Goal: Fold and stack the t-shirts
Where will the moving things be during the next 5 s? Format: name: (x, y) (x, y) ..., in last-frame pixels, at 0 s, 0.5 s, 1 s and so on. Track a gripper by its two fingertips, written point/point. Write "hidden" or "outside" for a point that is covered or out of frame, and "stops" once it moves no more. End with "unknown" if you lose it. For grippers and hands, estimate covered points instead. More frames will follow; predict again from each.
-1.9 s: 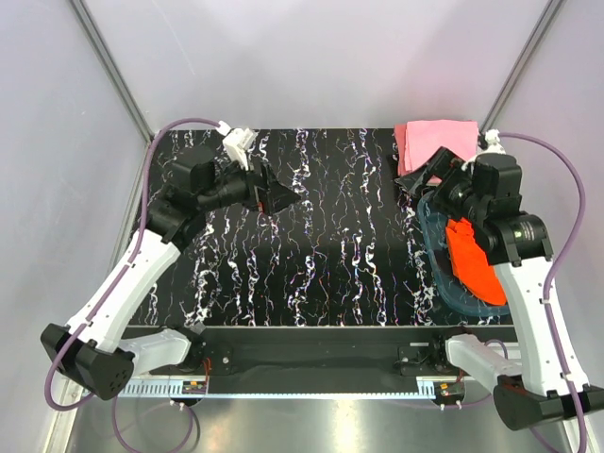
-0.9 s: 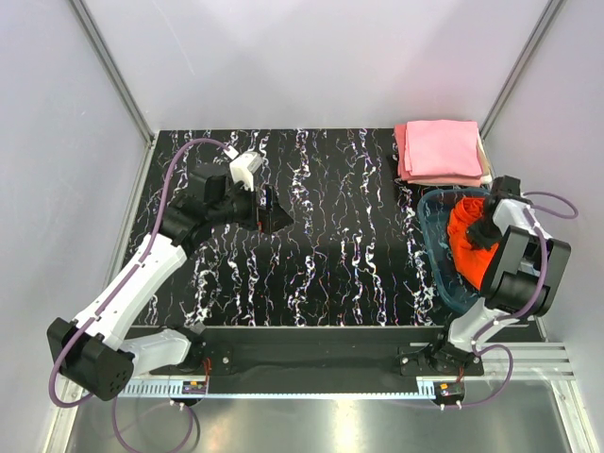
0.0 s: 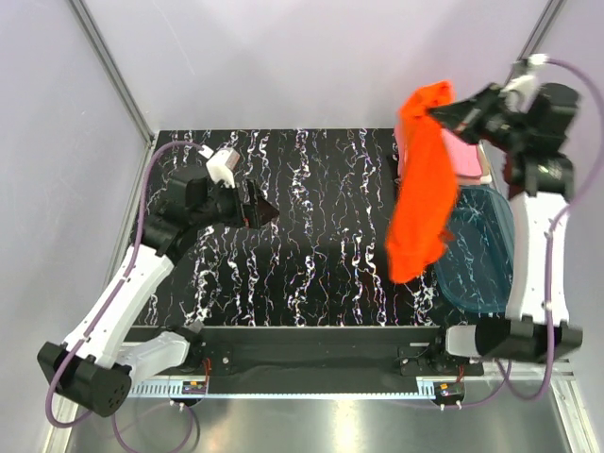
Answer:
orange t-shirt: (422, 187) (362, 222) (321, 245) (320, 244) (306, 232) (289, 218) stops
robot's left gripper: (252, 208)/(278, 212) (253, 225)/(277, 225) (266, 249)/(289, 247) (266, 269)/(287, 267) (253, 207)/(256, 206) (296, 246)/(311, 249) (305, 258)/(317, 256) (305, 259)/(318, 257) (307, 257)/(317, 254) (312, 252)/(312, 252) (280, 233)/(280, 233)
robot's right gripper: (430, 112)/(430, 112) (374, 185)/(383, 194) (370, 229)/(379, 235) (370, 233)/(380, 239) (374, 214)/(386, 221) (373, 215)/(385, 222) (373, 217)/(386, 223) (374, 220)/(387, 225) (374, 220)/(387, 226) (372, 222)/(385, 228) (354, 208)/(364, 215)

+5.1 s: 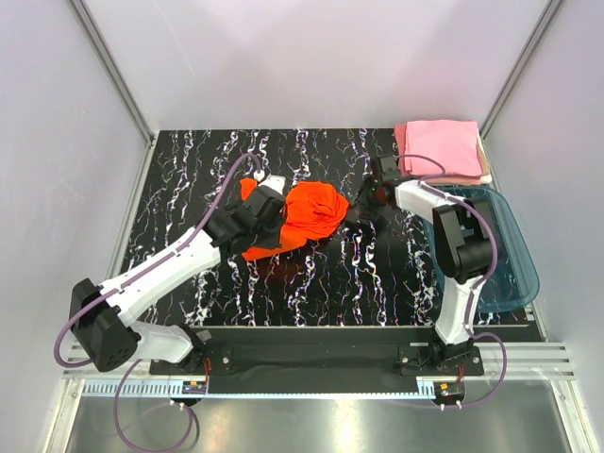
orange t-shirt: (291, 216) (288, 215) (320, 186) (307, 225) (293, 244) (286, 246) (286, 246) (286, 246) (287, 246) (288, 186) (290, 228)
robot's left gripper: (276, 237)/(276, 237) (265, 234)/(265, 234) (193, 153)/(193, 153) (209, 191)/(209, 191) (199, 212)/(199, 212) (209, 211)/(209, 211) (211, 211)/(211, 211) (214, 213)/(214, 213) (212, 200)/(212, 200) (130, 103)/(130, 103) (186, 203)/(186, 203)
robot's right gripper: (349, 209)/(359, 216) (343, 209)/(343, 209) (390, 139)/(390, 139) (360, 169)/(360, 169) (348, 195)/(359, 201) (316, 227)/(326, 234) (316, 233)/(321, 239) (316, 236)/(320, 240) (324, 216)/(324, 216) (416, 98)/(416, 98) (393, 202)/(393, 202)

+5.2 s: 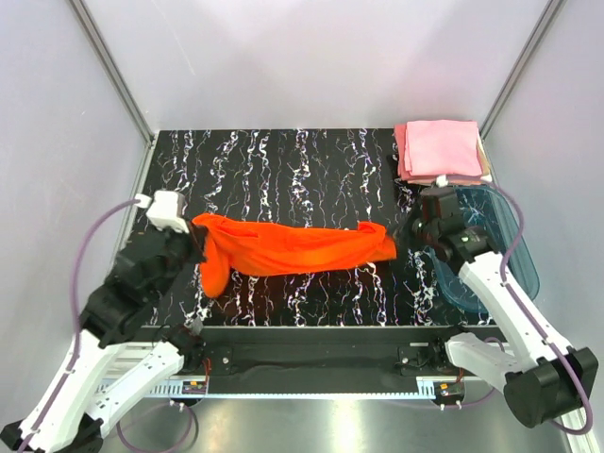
robot's left gripper: (208, 226)/(208, 226) (215, 251)/(215, 251) (222, 243)/(222, 243) (226, 231)/(226, 231) (213, 211)/(213, 211) (220, 218)/(220, 218) (222, 218)/(222, 218) (222, 218)/(222, 218) (222, 218)/(222, 218) (223, 219)/(223, 219) (221, 214)/(221, 214)
robot's right gripper: (389, 234)/(389, 234) (388, 275)/(397, 284) (384, 260)/(390, 267) (366, 236)/(372, 240) (361, 196)/(369, 201) (388, 262)/(390, 264) (390, 266)/(394, 271) (386, 261)/(390, 266) (385, 256)/(390, 262) (386, 255)/(386, 255) (396, 239)/(396, 239)

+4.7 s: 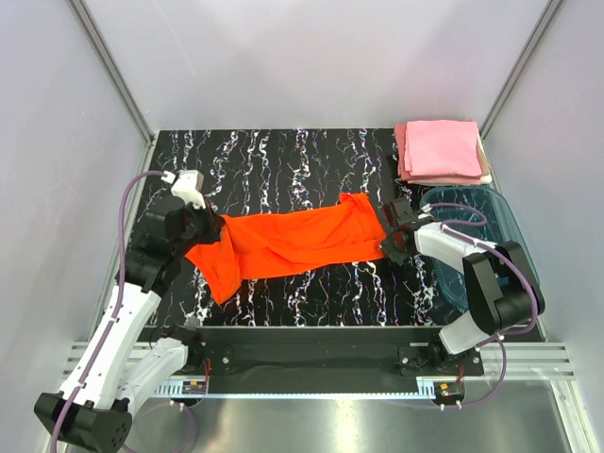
robot's right gripper: (386, 255)/(386, 255) (397, 238)/(397, 238) (389, 261)/(393, 264) (392, 267)/(399, 273) (394, 263)/(401, 269) (393, 257)/(400, 263) (391, 250)/(397, 257) (392, 263)/(398, 270) stops

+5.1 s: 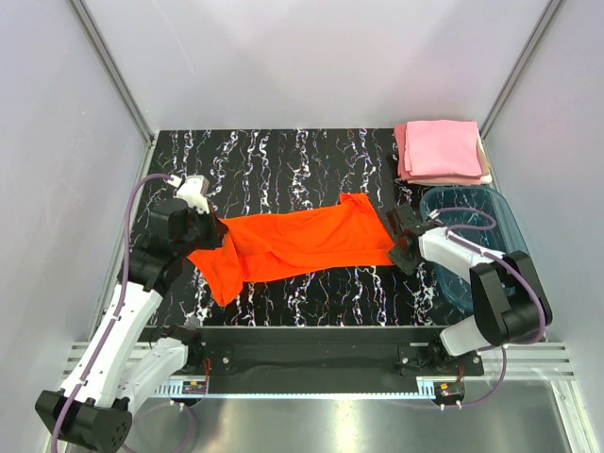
orange t-shirt: (290, 244) (290, 244) (292, 229) (294, 227) (289, 281) (291, 186) (255, 172) (281, 260) (303, 255) (298, 231) (296, 224)
robot's left gripper: (226, 227)/(226, 227) (227, 227)/(227, 227) (215, 196)/(215, 196) (143, 215)/(143, 215) (175, 152)/(175, 152) (186, 94)/(186, 94) (101, 141)/(101, 141) (130, 149)/(130, 149) (203, 157)/(203, 157) (215, 135)/(215, 135) (212, 134)/(212, 134)
robot's right gripper: (395, 262)/(403, 269) (396, 258)/(396, 258) (402, 222)/(402, 222) (479, 208)/(479, 208) (429, 163)/(429, 163) (402, 107)/(402, 107) (452, 135)/(452, 135) (438, 141)/(438, 141) (374, 166)/(374, 166) (363, 146)/(363, 146) (363, 133)/(363, 133)

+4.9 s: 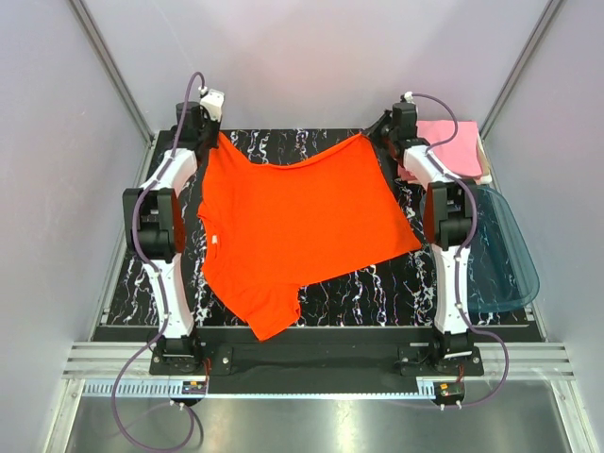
orange t-shirt: (296, 225) (296, 223) (296, 224) (300, 236) (302, 240) stops
robot's left gripper: (213, 133)/(213, 133) (208, 142)/(208, 142) (208, 152)/(208, 152) (214, 197)/(214, 197) (216, 222)/(216, 222) (216, 239)/(216, 239) (218, 243)/(218, 243) (226, 256)/(229, 256) (204, 216)/(212, 215) (193, 209)/(199, 207) (202, 210)/(202, 209)
robot's right gripper: (364, 134)/(364, 134) (366, 131)/(366, 131) (367, 144)/(367, 144) (374, 154)/(374, 154) (379, 165)/(379, 165) (381, 170)/(381, 170) (386, 173)/(386, 173) (385, 175)/(386, 175) (372, 172)/(374, 174) (327, 200)/(329, 201) (332, 205)/(334, 206)

